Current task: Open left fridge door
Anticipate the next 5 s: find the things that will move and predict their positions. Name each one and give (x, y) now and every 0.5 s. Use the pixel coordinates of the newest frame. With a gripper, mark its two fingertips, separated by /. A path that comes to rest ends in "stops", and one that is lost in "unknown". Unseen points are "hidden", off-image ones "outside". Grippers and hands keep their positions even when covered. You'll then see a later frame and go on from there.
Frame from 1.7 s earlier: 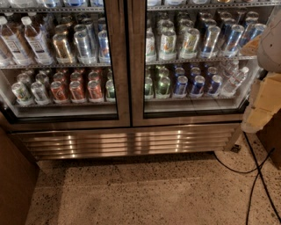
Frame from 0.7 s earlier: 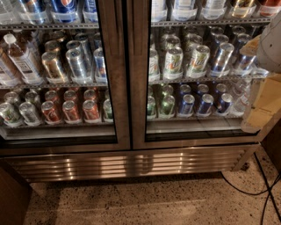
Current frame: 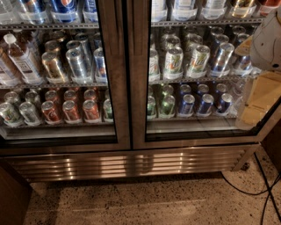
gripper: (236, 51)/(241, 127) (228, 60)/(232, 132) (219, 69)/(224, 136) (208, 76)/(213, 141) (190, 81)/(199, 146) (183, 82)/(195, 148) (176, 82)/(190, 149) (182, 86)/(202, 149) (176, 87)/(200, 151) (167, 90)/(192, 153) (152, 94)/(181, 158)

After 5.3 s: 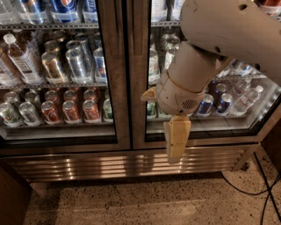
gripper: (142, 98)/(173, 162) (147, 99)/(177, 164) (152, 100)/(182, 166) (155, 99)/(186, 167) (155, 96)/(188, 166) (155, 92)/(191, 165) (153, 91)/(191, 163) (153, 86)/(191, 160) (152, 80)/(191, 159) (162, 79)/(188, 161) (166, 79)/(188, 163)

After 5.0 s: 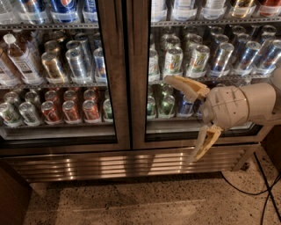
glass fridge door with steel frame: (64, 77) (64, 77) (64, 77) (64, 77) (64, 77) (64, 77) (68, 77) (73, 79) (73, 84) (73, 87) (73, 87)
gripper: (166, 79)/(188, 163) (164, 75)/(187, 162) (162, 70)/(187, 161) (162, 72)/(187, 158) (162, 73)/(187, 155) (161, 73)/(187, 153) (160, 75)/(187, 152) (159, 77)/(187, 152) (158, 79)/(186, 151) (158, 76)/(187, 151) (159, 63)/(190, 149)

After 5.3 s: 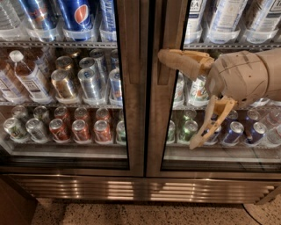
glass fridge door with steel frame: (73, 87) (73, 87) (73, 87) (63, 94) (60, 97) stops
gripper: (160, 54)/(192, 147) (154, 54)/(182, 148) (149, 54)/(171, 149) (149, 55)/(172, 149) (147, 60)/(170, 154) (152, 63)/(174, 160) (159, 62)/(180, 160) (151, 72)/(175, 173) (140, 72)/(164, 172) (126, 67)/(151, 166) (113, 62)/(138, 159)

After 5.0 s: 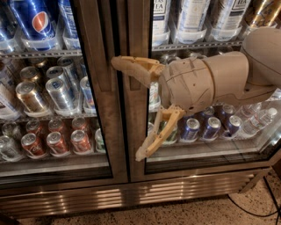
glass fridge door with steel frame: (60, 97) (60, 97) (60, 97) (60, 97) (70, 92) (69, 93) (69, 93) (67, 96) (66, 97) (66, 97) (63, 96)
gripper: (113, 62)/(138, 159) (115, 61)/(135, 161) (115, 61)/(134, 161) (118, 59)/(138, 149) (133, 58)/(142, 147) (131, 60)/(139, 146) (131, 60)/(132, 137) (123, 75)/(121, 109) (120, 80)/(118, 95) (120, 81)/(119, 90) (118, 83)/(117, 89)

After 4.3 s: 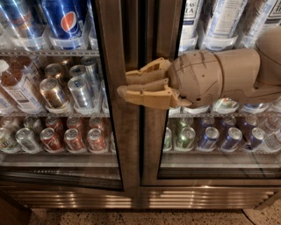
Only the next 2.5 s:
glass fridge door with steel frame: (66, 97) (64, 96) (62, 95) (60, 95) (59, 96) (58, 97)
gripper: (120, 80)/(119, 91) (119, 82)/(118, 90) (117, 85)/(117, 89) stops

